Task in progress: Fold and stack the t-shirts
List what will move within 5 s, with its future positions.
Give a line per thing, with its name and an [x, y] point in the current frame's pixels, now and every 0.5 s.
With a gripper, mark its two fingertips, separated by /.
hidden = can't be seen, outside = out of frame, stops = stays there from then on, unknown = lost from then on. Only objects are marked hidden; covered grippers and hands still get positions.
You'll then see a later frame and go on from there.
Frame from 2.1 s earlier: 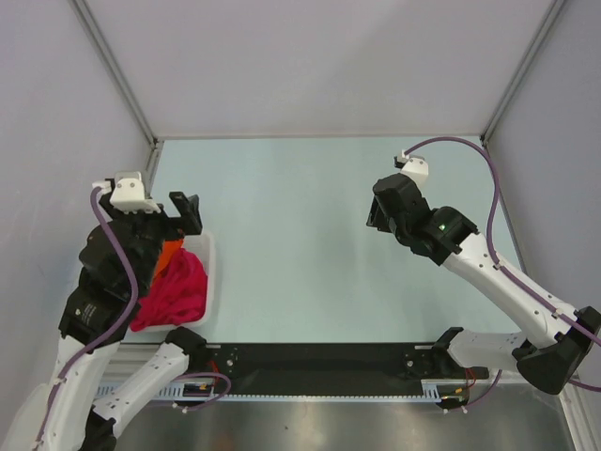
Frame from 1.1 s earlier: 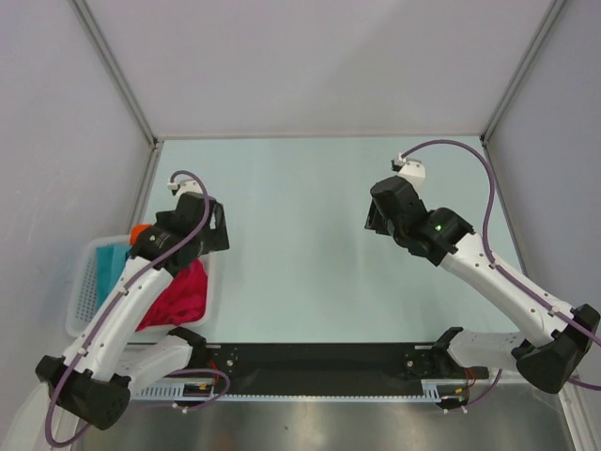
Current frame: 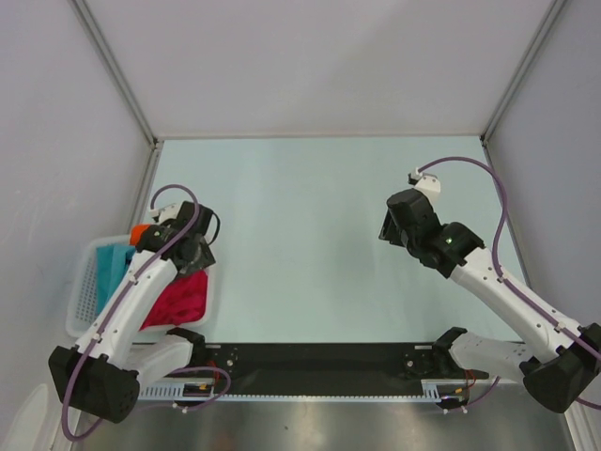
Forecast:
crimson t-shirt: [177, 289] [177, 289] [177, 285] [210, 256] [276, 260] [333, 284] [331, 286] [324, 275] [319, 271] stops
robot's left gripper: [176, 276]/[200, 265] [176, 276]/[193, 268] [176, 261]/[176, 261] [208, 205]/[208, 205] [298, 222]/[298, 222] [312, 239]/[312, 239] [309, 248]/[309, 248] [276, 214]/[276, 214] [274, 227]/[274, 227] [265, 228]/[283, 223] [248, 236]/[273, 229]
robot's right gripper: [385, 226]/[399, 229] [385, 225]/[399, 228] [389, 225]/[403, 229] [383, 224]/[396, 227] [382, 221]/[396, 224] [387, 220]/[401, 224] [395, 220]/[408, 224] [401, 218]/[414, 223] [396, 220]/[410, 224] [396, 223]/[409, 227] [384, 246]/[397, 250]

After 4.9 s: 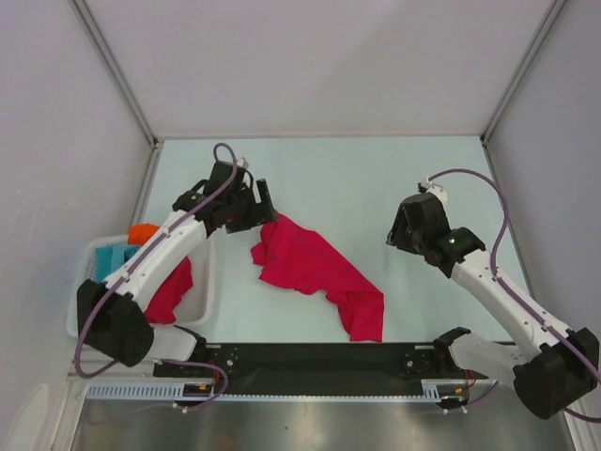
crimson t-shirt: [319, 272] [319, 272] [319, 272] [318, 272] [317, 272] [315, 267] [291, 257] [261, 263] [256, 269] [270, 264] [281, 246]
robot's left gripper: [251, 226]/[277, 219] [253, 274]/[278, 266] [265, 288]/[289, 281] [265, 289]/[290, 283] [281, 285]/[283, 284] [284, 282]/[284, 282] [274, 241]/[274, 241] [245, 253]/[245, 253] [224, 259]/[224, 259] [221, 265]/[221, 265] [229, 250]/[229, 250]
robot's right gripper: [390, 235]/[403, 239] [365, 278]/[377, 281] [346, 312]/[358, 313] [325, 310]/[337, 310] [325, 311]/[330, 311] [331, 302]/[331, 302] [325, 280]/[325, 280] [330, 280]/[330, 280] [338, 276]/[338, 276] [378, 246]/[378, 246] [416, 230]/[416, 230]

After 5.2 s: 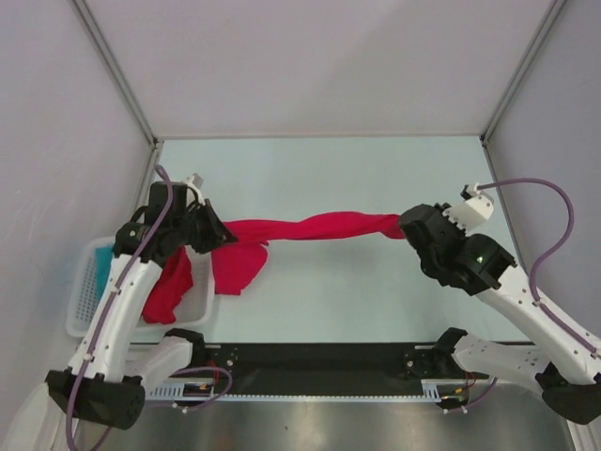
crimson t-shirt: [284, 240] [298, 198] [312, 181] [324, 207] [334, 210] [335, 211] [338, 213] [342, 213] [340, 219] [307, 242] [304, 229]
robot's left gripper: [234, 239]/[234, 239] [252, 215]/[252, 215] [255, 162]/[255, 162] [224, 186]/[237, 179] [242, 216]/[255, 210] [253, 223]/[265, 217] [252, 230]/[263, 225] [259, 228]/[259, 228] [257, 207]/[257, 207] [243, 203]/[243, 203] [241, 172]/[241, 172]
robot's right gripper: [424, 224]/[424, 224] [428, 206]/[428, 206] [427, 171]/[427, 171] [451, 198]/[451, 198] [446, 198]/[446, 199] [446, 201]/[446, 202] [450, 200]/[452, 202] [453, 205]/[453, 205] [447, 215]/[447, 215] [439, 221]/[439, 221] [441, 220]/[441, 220]

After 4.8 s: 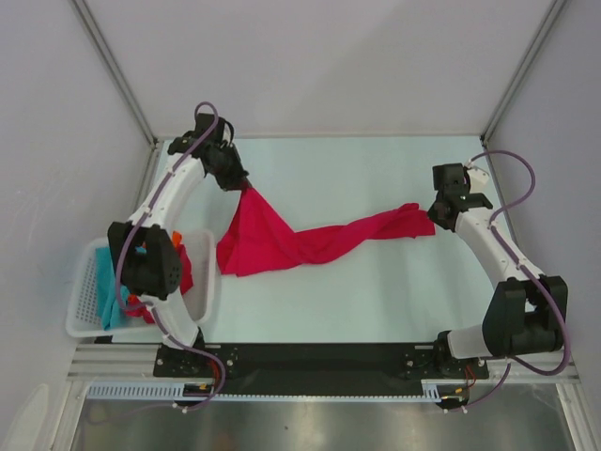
crimson t-shirt: [304, 238] [304, 214] [308, 217] [308, 217] [308, 217] [308, 217] [309, 216] [305, 213] stops
robot's left gripper: [249, 187]/[249, 187] [224, 165]/[226, 164] [236, 211]/[249, 205] [229, 225]/[243, 220] [225, 237]/[238, 233] [233, 235]/[236, 233] [238, 228]/[238, 228] [227, 174]/[227, 174] [226, 186]/[226, 186] [217, 182]/[217, 182] [216, 183]/[216, 183]
robot's right gripper: [441, 220]/[441, 220] [441, 220]/[441, 220] [434, 223]/[434, 223] [430, 225]/[430, 225] [435, 222]/[435, 222] [432, 223]/[432, 223] [430, 222]/[430, 222] [422, 223]/[422, 223] [421, 220]/[422, 221] [417, 192]/[419, 193] [406, 200]/[408, 201]

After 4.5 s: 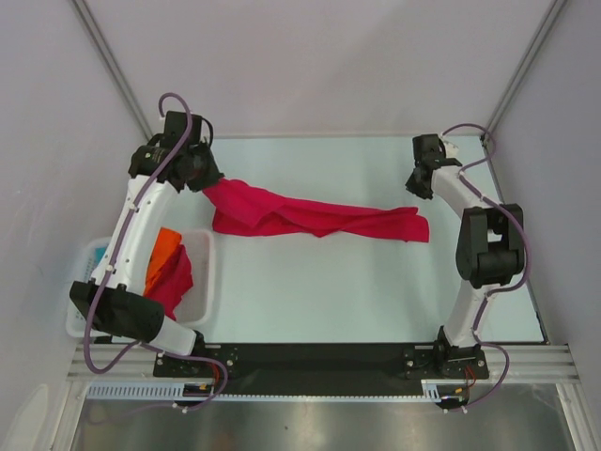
robot's right gripper: [415, 192]/[418, 194] [406, 200]/[408, 201] [402, 202]/[405, 203] [401, 209]/[404, 210] [399, 211]/[402, 212] [400, 211]/[403, 213] [410, 210]/[414, 212] stops

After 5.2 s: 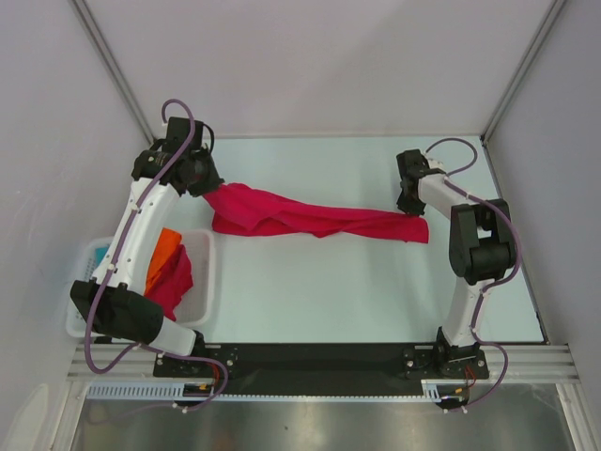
crimson t-shirt: [302, 215] [304, 211] [305, 207] [307, 202] [309, 216] [317, 240] [314, 254] [311, 268] [309, 278] [317, 263] [317, 250]
robot's left gripper: [216, 187]/[216, 187] [216, 187]/[216, 187] [216, 157]/[216, 157] [206, 156]/[206, 156] [171, 190]/[171, 190] [178, 214]/[178, 214] [199, 219]/[199, 219] [192, 247]/[192, 247] [196, 249]/[196, 249] [224, 201]/[224, 201] [230, 184]/[230, 184]
robot's right gripper: [409, 212]/[412, 213] [408, 214]/[408, 214] [408, 186]/[408, 186] [422, 160]/[422, 160] [450, 167]/[450, 167] [464, 183]/[464, 183] [470, 172]/[470, 172] [466, 158]/[466, 158] [465, 154]/[465, 154] [467, 143]/[467, 143] [435, 157]/[435, 157]

